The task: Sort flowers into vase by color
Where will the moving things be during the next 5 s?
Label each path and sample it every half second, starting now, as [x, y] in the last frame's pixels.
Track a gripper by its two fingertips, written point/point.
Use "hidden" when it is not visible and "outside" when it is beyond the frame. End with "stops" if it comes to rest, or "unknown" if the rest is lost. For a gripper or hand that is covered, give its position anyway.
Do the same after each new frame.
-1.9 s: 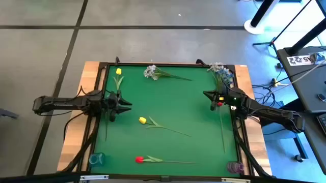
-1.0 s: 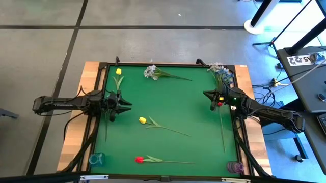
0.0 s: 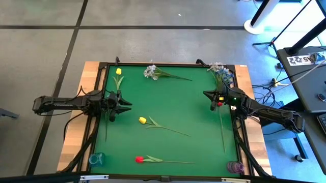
red tulip: [221, 122] [221, 122] [221, 122] [221, 122] [221, 122] [221, 122] [221, 122] [221, 120] [221, 115] [225, 125] [231, 138]
robot's right gripper: [203, 92]/[204, 92] [203, 92]/[204, 92] [203, 92]/[204, 92] [205, 88]/[205, 87] [209, 81]/[209, 81] [200, 90]/[201, 90] [215, 103]/[216, 102] [217, 111]/[223, 107] [218, 110]/[220, 109] [208, 106]/[208, 106] [196, 135]/[196, 134]

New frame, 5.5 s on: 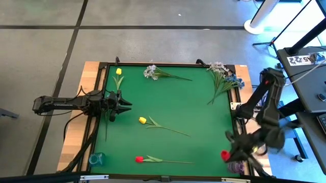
red tulip: [236, 150] [242, 153] [247, 155] [249, 160] [251, 166] [251, 171] [250, 172] [248, 174] stops
robot's right gripper: [225, 161]/[225, 161] [246, 155]/[246, 155] [250, 157]/[250, 157] [248, 159]/[248, 159] [250, 173]/[250, 173] [254, 173]/[251, 171] [260, 166]/[249, 158] [213, 122]/[212, 112] [178, 122]/[179, 114] [172, 158]/[170, 150] [179, 160]/[177, 153]

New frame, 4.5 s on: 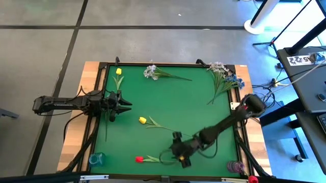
red tulip: [160, 160] [161, 160] [163, 158] [176, 145] [179, 142] [179, 143] [185, 145] [217, 159] [245, 168] [244, 164] [240, 166]
robot's right gripper: [172, 158]/[170, 150] [179, 160]/[177, 153] [186, 152]/[186, 152] [201, 138]/[200, 136] [172, 149]/[172, 141] [173, 146]/[173, 141] [173, 144]/[173, 143] [213, 161]/[212, 161] [249, 174]/[249, 174] [243, 169]/[242, 169] [238, 171]/[238, 171]

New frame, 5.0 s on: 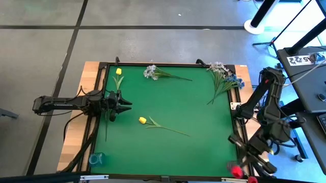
red tulip: [240, 166] [257, 164] [256, 169] [259, 166] [258, 168] [258, 168] [257, 168] [255, 169] [252, 172] [249, 175] [249, 175]
robot's right gripper: [238, 171]/[238, 171] [258, 166]/[257, 166] [257, 172]/[257, 172] [260, 170]/[259, 170] [259, 172]/[259, 172] [260, 171]/[259, 171] [260, 170]/[259, 170] [256, 175]/[256, 174] outside/[249, 180] [260, 169]/[251, 162] [215, 129]/[214, 120]

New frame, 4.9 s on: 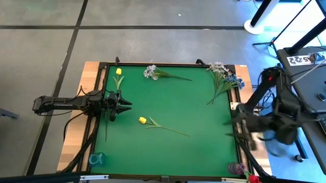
blue flower bunch: [228, 87] [228, 87] [228, 87] [228, 87] [228, 87] [228, 88] [230, 91] [219, 101] [205, 111] [191, 122] [190, 123]
pale lilac flower bunch: [218, 77] [218, 77] [218, 77] [218, 77] [218, 78] [219, 80] [221, 82] [211, 96] [198, 113] [185, 130] [184, 131]
robot's right gripper: [224, 134]/[222, 124] [192, 100]/[195, 94] [174, 106]/[176, 100] [195, 79]/[200, 77] [217, 82]/[223, 81] [219, 86]/[225, 85] [225, 89]/[231, 89] [223, 89]/[225, 89] [195, 104]/[196, 103] [196, 128]/[196, 125] [194, 128]/[195, 122]

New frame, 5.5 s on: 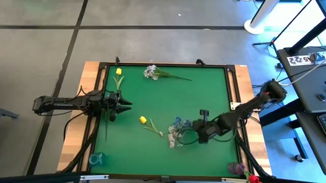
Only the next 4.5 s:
blue flower bunch: [190, 124] [211, 133] [233, 141] [254, 150] [265, 160] [263, 164] [263, 169] [257, 170] [254, 169] [254, 169]
robot's right gripper: [195, 127]/[195, 126] [204, 108]/[204, 108] [227, 132]/[227, 132] [255, 159]/[255, 159] [262, 164]/[262, 164] [257, 166]/[257, 166] [260, 173]/[258, 172] [260, 177]/[253, 171] [263, 160]/[256, 154] [237, 136]/[234, 128]

